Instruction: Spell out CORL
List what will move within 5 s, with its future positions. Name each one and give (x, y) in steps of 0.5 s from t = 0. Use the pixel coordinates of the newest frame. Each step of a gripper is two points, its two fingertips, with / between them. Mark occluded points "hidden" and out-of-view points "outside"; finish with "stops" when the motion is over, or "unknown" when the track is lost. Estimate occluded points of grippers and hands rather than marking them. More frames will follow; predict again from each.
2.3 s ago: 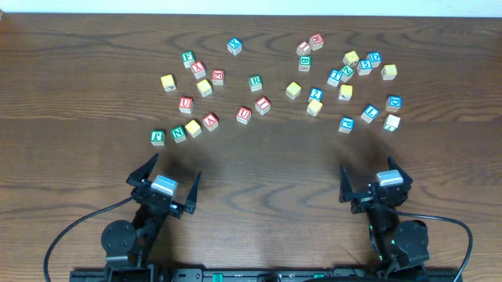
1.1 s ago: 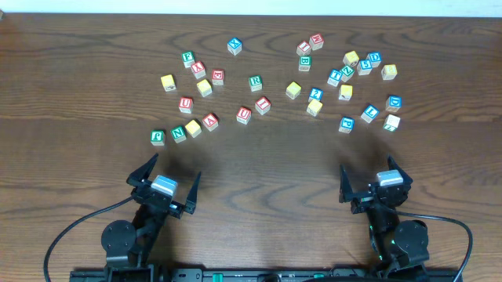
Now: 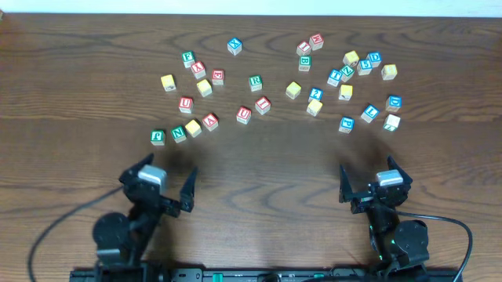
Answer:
robot's left gripper: (154, 156)/(194, 170) (144, 85)/(186, 92) (149, 97)/(188, 90) (167, 69)/(207, 62) (182, 77)/(219, 70) (182, 76)/(219, 68) (178, 87)/(211, 75) (186, 85)/(218, 73) (192, 87)/(215, 79) (194, 88)/(215, 81) (195, 92)/(213, 86)

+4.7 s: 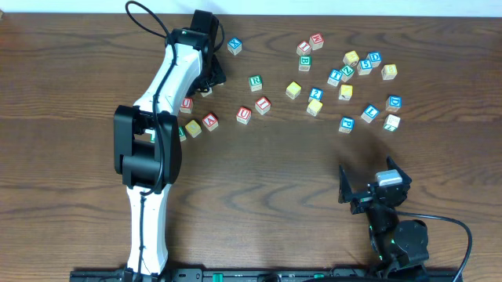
robot's left gripper: (194, 88)/(214, 80) (195, 92)/(213, 85) (197, 88)/(212, 82) (196, 94)/(210, 88) (199, 90)/(207, 87) (198, 91)/(206, 88) (183, 71)/(193, 69) (194, 102)/(206, 103) (237, 150)/(247, 151) (242, 159)/(252, 159) (222, 151)/(232, 151)

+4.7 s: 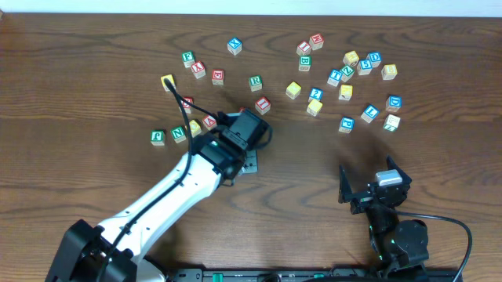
robot's left gripper: (234, 158)/(244, 158) (222, 156)/(232, 156) (226, 154)/(235, 154) (227, 155)/(236, 155) (227, 155)/(236, 156) (226, 155)/(237, 156) (224, 155)/(238, 156) (224, 146)/(240, 147) (201, 128)/(226, 126) (179, 129)/(201, 117) (184, 132)/(204, 119)

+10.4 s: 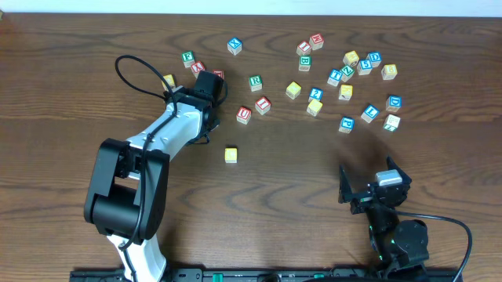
robot's left gripper: (188, 130)/(199, 123) (189, 129)/(196, 125) (192, 128)/(200, 125) (199, 122)/(209, 121) (240, 145)/(249, 147) (246, 149)/(256, 150) (244, 147)/(253, 147) (242, 150)/(251, 150) stops

